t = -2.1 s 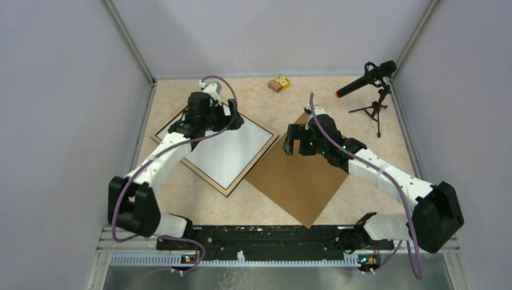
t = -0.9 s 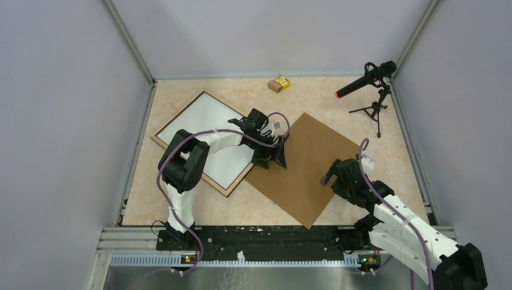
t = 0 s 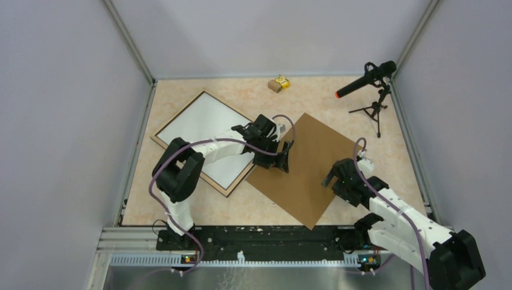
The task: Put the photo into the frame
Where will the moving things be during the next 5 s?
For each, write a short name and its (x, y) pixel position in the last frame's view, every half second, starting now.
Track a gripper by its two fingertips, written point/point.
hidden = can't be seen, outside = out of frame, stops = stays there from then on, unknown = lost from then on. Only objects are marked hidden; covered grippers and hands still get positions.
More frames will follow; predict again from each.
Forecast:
wooden picture frame: (215, 139) (215, 139) (215, 139) (215, 139) (214, 139) (209, 137) (204, 134) (200, 134) stops
brown backing board: (306, 167) (306, 167) (306, 167) (306, 167) (305, 165) (297, 160) (293, 153) (288, 145) (285, 139) stops
robot's left gripper: (269, 167)/(287, 170) (266, 164)/(285, 169) (266, 165)/(285, 169) (266, 165)/(285, 169) (265, 165)/(284, 169) (270, 166)/(288, 169) (273, 163)/(291, 167) (283, 156)/(298, 161) (284, 151)/(297, 156) stops
robot's right gripper: (326, 183)/(346, 196) (324, 183)/(344, 195) (320, 178)/(338, 192) (323, 177)/(340, 192) (321, 173)/(336, 188) (314, 168)/(327, 182) (312, 154)/(323, 167) (310, 137)/(318, 149) (309, 127)/(314, 137) (304, 122)/(306, 129) (305, 128)/(305, 128)

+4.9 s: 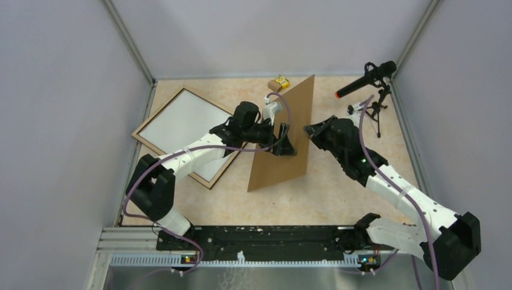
wooden picture frame: (196, 134) (195, 134) (195, 134) (206, 139) (218, 146) (222, 148) stops
brown backing board: (284, 135) (295, 139) (313, 141) (321, 144) (322, 143) (319, 142) (316, 142) (313, 142) (310, 144) (308, 149) (306, 155)
robot's left gripper: (284, 148)/(296, 153) (234, 130)/(253, 126) (235, 145)/(253, 141) (251, 150)/(269, 149) (267, 162)/(284, 162) (263, 145)/(280, 147) (273, 140)/(285, 131) (304, 118)/(314, 103) (302, 116)/(312, 104) (298, 120)/(304, 114) (286, 130)/(286, 130)
robot's right gripper: (305, 127)/(306, 127) (316, 128)/(316, 128) (327, 124)/(327, 124) (333, 128)/(333, 128) (327, 130)/(333, 129) (325, 131)/(326, 130) (323, 130)/(323, 130) (319, 130)/(319, 130) (316, 131)/(316, 131) (305, 134)/(306, 134) (289, 145)/(307, 138)

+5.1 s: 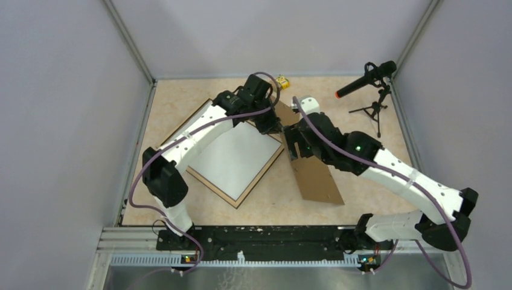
brown backing board: (306, 155) (267, 149) (234, 130) (223, 135) (223, 138) (219, 138) (221, 140) (223, 144) stops
robot's left gripper: (283, 131)/(283, 131) (242, 129)/(242, 129) (208, 121)/(208, 121) (195, 136)/(195, 136) (192, 141)/(192, 141) (189, 141)/(189, 141) (192, 145)/(192, 145) (194, 152)/(194, 148) (192, 165)/(197, 148) (188, 166)/(198, 148) (196, 153)/(211, 140)
robot's right gripper: (290, 145)/(310, 136) (315, 135)/(341, 130) (304, 140)/(331, 135) (299, 144)/(326, 138) (295, 147)/(321, 142) (294, 147)/(319, 142) (292, 148)/(318, 143) (290, 149)/(316, 144) (287, 151)/(312, 146) (284, 158)/(309, 152) (282, 153)/(307, 158)

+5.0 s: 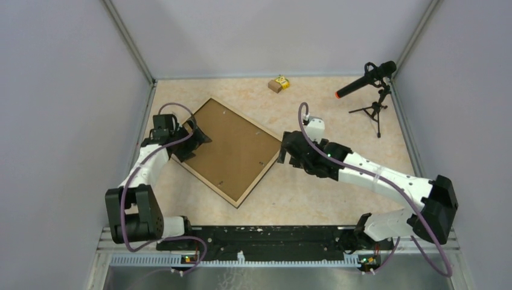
wooden picture frame: (222, 148) (222, 148) (222, 148) (235, 156) (261, 167) (266, 168) stops
brown backing board: (222, 148) (222, 148) (222, 148) (235, 156) (261, 167) (266, 168) stops
robot's left gripper: (196, 154)/(210, 140) (219, 137)/(235, 131) (221, 141)/(236, 135) (219, 140)/(233, 134) (226, 142)/(241, 136) (242, 116)/(259, 116) (241, 126)/(258, 126) stops
robot's right gripper: (283, 153)/(308, 158) (264, 166)/(285, 175) (258, 170)/(267, 175) (275, 173)/(277, 174) (316, 176)/(319, 176) (312, 162)/(332, 166) (312, 162)/(328, 175) (312, 165)/(326, 177) (312, 167)/(323, 176) (317, 171)/(323, 175) (321, 167)/(324, 168)

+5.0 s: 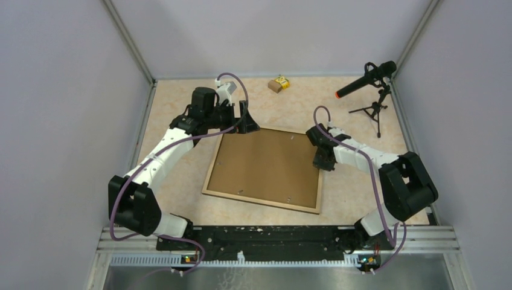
wooden picture frame: (267, 166) (267, 161) (267, 158) (267, 155) (266, 154) (264, 150) (262, 147) stops
brown backing board: (267, 166) (267, 161) (267, 157) (267, 154) (266, 153) (264, 149) (262, 146) stops
robot's right gripper: (321, 166)/(324, 167) (320, 159)/(326, 161) (322, 154)/(323, 154) (315, 158)/(326, 160) (314, 164)/(321, 165) (317, 153)/(318, 153) (311, 142)/(323, 140) (310, 155)/(319, 164) (302, 169)/(307, 180) (298, 174)/(300, 180) (301, 171)/(303, 175)

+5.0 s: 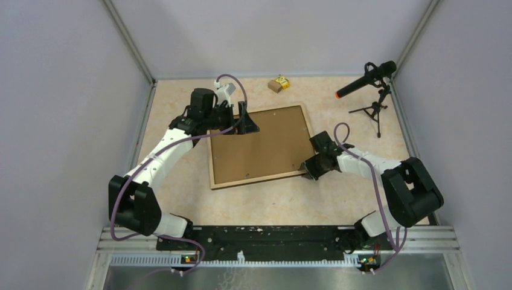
wooden picture frame: (260, 146) (271, 148) (273, 151) (273, 151) (273, 151) (273, 151) (272, 155) (271, 162) (270, 168) stops
brown backing board: (260, 145) (271, 147) (273, 151) (273, 151) (273, 151) (273, 151) (272, 155) (271, 162) (270, 168) stops
robot's left gripper: (243, 129)/(259, 129) (243, 129)/(258, 129) (243, 130)/(258, 129) (237, 128)/(253, 126) (222, 132)/(239, 127) (221, 135)/(238, 130) (220, 142)/(237, 136) (222, 170)/(238, 161) (223, 168)/(239, 159) (227, 167)/(242, 158) (229, 167)/(243, 158)
robot's right gripper: (302, 171)/(303, 175) (322, 163)/(325, 165) (325, 156)/(329, 157) (326, 153)/(326, 153) (316, 160)/(330, 163) (311, 165)/(333, 172) (308, 162)/(328, 172) (300, 153)/(319, 160) (307, 154)/(325, 158) (311, 154)/(325, 155) (314, 151)/(321, 153)

